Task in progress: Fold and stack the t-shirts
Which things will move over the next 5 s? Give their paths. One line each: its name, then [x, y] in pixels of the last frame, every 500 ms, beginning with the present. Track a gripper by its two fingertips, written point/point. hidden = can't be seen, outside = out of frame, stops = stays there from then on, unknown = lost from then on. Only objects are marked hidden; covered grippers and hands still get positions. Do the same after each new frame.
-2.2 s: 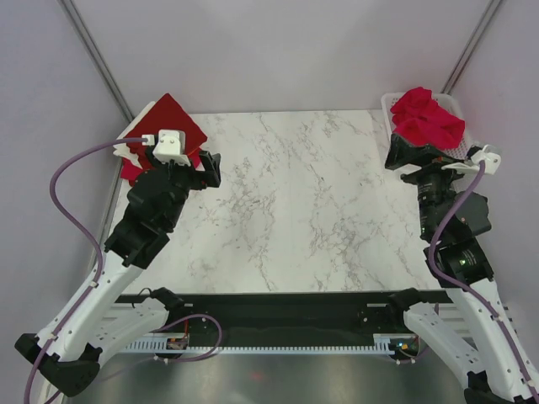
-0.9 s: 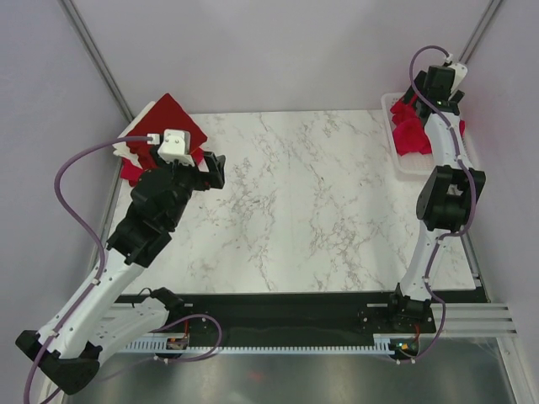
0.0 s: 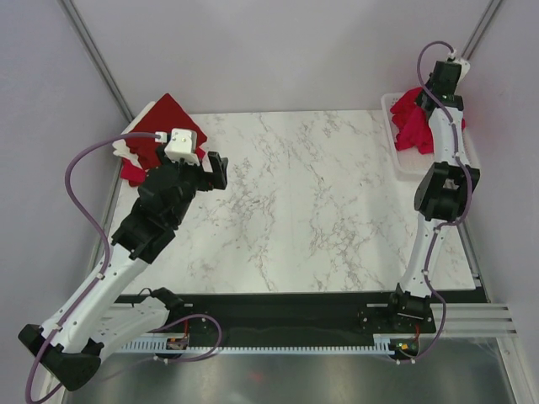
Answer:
crimson t-shirt: [425, 123] [351, 166] [263, 242] [251, 252] [251, 250] [251, 250] [255, 235] [264, 219] [279, 220] [293, 207] [289, 187]
robot's left gripper: [194, 154]/[226, 158] [191, 154]/[223, 157] [187, 175]/[219, 178] [219, 178]/[224, 178] [218, 176]/[218, 176] [215, 180]/[215, 180] [212, 175]/[212, 175] [207, 140]/[207, 140] [208, 156]/[208, 156] [194, 165]/[194, 165] [232, 125]/[232, 125]
robot's right gripper: [423, 100]/[423, 100] [471, 44]/[512, 53] [366, 209]/[391, 221] [323, 215]/[346, 219] [278, 262]/[299, 255] [249, 273]/[268, 259] [271, 227]/[271, 227] [323, 130]/[323, 130] [361, 147]/[361, 147] [403, 144]/[403, 144] [368, 74]/[368, 74]

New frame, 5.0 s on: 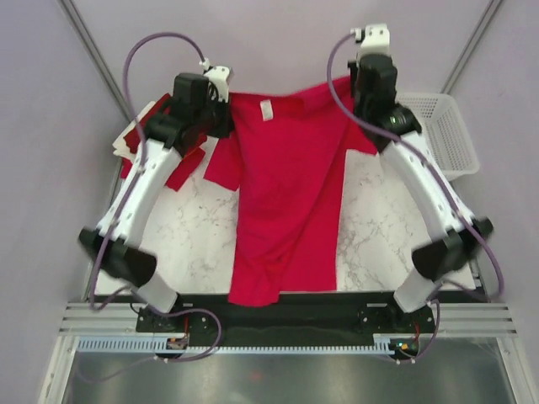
crimson t-shirt: [289, 187] [303, 189] [303, 192] [300, 191] [295, 199] [294, 196] [295, 195] [299, 191] [343, 218] [402, 257] [331, 200]
robot's left gripper: [232, 125]/[232, 125] [253, 160]/[279, 167] [280, 235]/[300, 239] [234, 216]/[246, 214] [252, 198]/[278, 204] [297, 272]/[316, 287] [306, 278]/[309, 281] [292, 265]/[292, 265] [167, 175]/[167, 175] [197, 171]/[197, 171] [202, 114]/[202, 114]
robot's right gripper: [368, 74]/[368, 74] [360, 121]/[360, 121] [371, 112]/[371, 112] [387, 145]/[387, 145] [374, 201]/[374, 201] [378, 200]/[378, 200] [379, 200]/[379, 200] [374, 194]/[374, 194] [466, 141]/[466, 141] outside [379, 62]/[390, 66]

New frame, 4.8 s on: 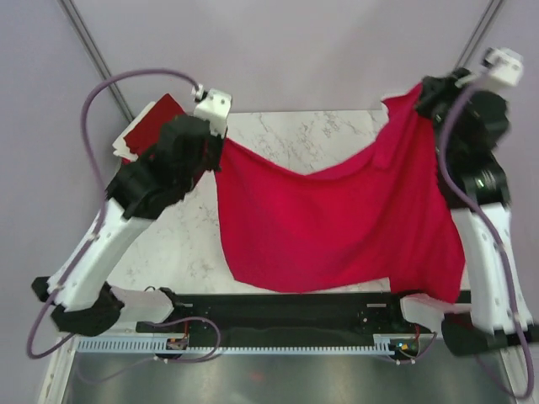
crimson t-shirt: [347, 212] [297, 176] [296, 174] [297, 179] [299, 186] [299, 187] [299, 187] [303, 199] [306, 205] stops
robot's left gripper: [216, 141]/[216, 141] [199, 137]/[226, 138] [209, 181]/[237, 183] [222, 214]/[247, 213] [222, 241]/[246, 238] [220, 235]/[246, 232] [235, 211]/[260, 206] [235, 213]/[259, 209] [228, 223]/[253, 219] [216, 204]/[243, 201] [213, 240]/[239, 235]
robot's right gripper: [428, 77]/[428, 77] [347, 139]/[371, 145] [345, 145]/[371, 154] [339, 191]/[362, 200] [349, 226]/[371, 239] [356, 223]/[377, 238] [328, 164]/[346, 174] [347, 189]/[364, 203] [347, 187]/[366, 201] [351, 174]/[374, 185] [343, 221]/[366, 233]

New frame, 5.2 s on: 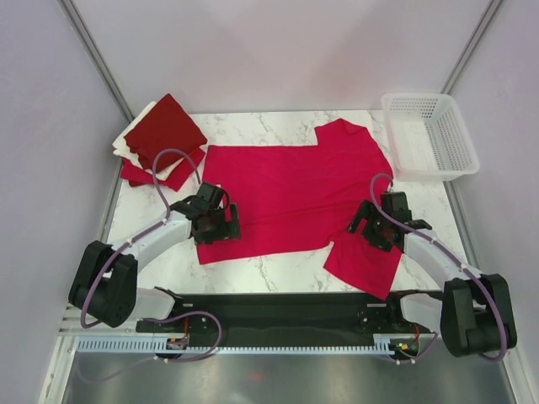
robot's left gripper: [213, 241]/[239, 237] [206, 254]/[231, 246] [209, 198]/[236, 193] [189, 207]/[218, 206] [191, 210]/[220, 209] [192, 210]/[220, 210] [191, 210]/[220, 210] [193, 211]/[222, 211] [195, 263]/[217, 248] [190, 271]/[208, 256] [199, 259]/[204, 255]
robot's right gripper: [346, 230]/[369, 243] [357, 239]/[379, 255] [358, 175]/[382, 190] [343, 105]/[349, 110] [335, 122]/[338, 124] [341, 127]/[345, 130] [361, 95]/[372, 103] [354, 80]/[378, 92] [354, 171]/[378, 182] [354, 205]/[379, 215] [364, 212]/[389, 226]

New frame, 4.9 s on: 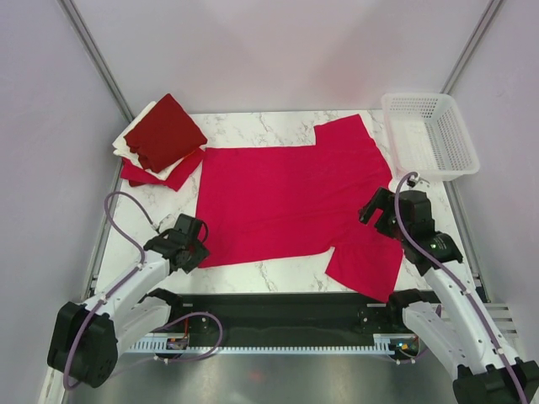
crimson t-shirt: [307, 205] [307, 205] [307, 205] [307, 205] [306, 204] [305, 203] [304, 204] [303, 204] [302, 193] [301, 189] [300, 187]
robot's left gripper: [196, 264]/[205, 255] [204, 251]/[204, 251] [206, 247]/[206, 247] [207, 246]/[207, 246] [207, 246]/[207, 246] [212, 243]/[212, 243] [208, 243]/[208, 243] [206, 242]/[206, 242] [204, 218]/[204, 218] [202, 214]/[202, 214] [204, 212]/[204, 212]
robot's right gripper: [360, 211]/[385, 223] [353, 244]/[377, 261] [352, 266]/[375, 281] [346, 271]/[365, 284] [353, 278]/[353, 278] [361, 255]/[361, 255] [376, 257]/[376, 257] [376, 248]/[376, 248] [360, 189]/[360, 189] [366, 180]/[366, 180] [368, 174]/[368, 174]

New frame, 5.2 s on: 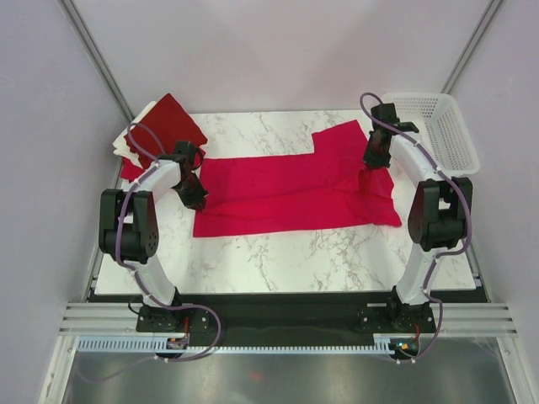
crimson t-shirt: [300, 187] [300, 187] [300, 187] [300, 187] [302, 188] [304, 195] [306, 205] stops
robot's left gripper: [202, 210]/[202, 210] [190, 214]/[211, 203] [194, 223]/[216, 212] [194, 238]/[215, 226] [203, 228]/[203, 228] [201, 231]/[201, 231] [193, 249]/[205, 241] [199, 226]/[222, 215] [198, 226]/[222, 217] stops
robot's right gripper: [370, 168]/[370, 168] [364, 164]/[387, 170] [368, 183]/[394, 194] [376, 214]/[398, 229] [385, 211]/[399, 223] [400, 226]/[400, 226] [398, 226]/[414, 243] [385, 208]/[388, 211] [358, 213]/[364, 217] [361, 212]/[371, 218] [361, 208]/[361, 208]

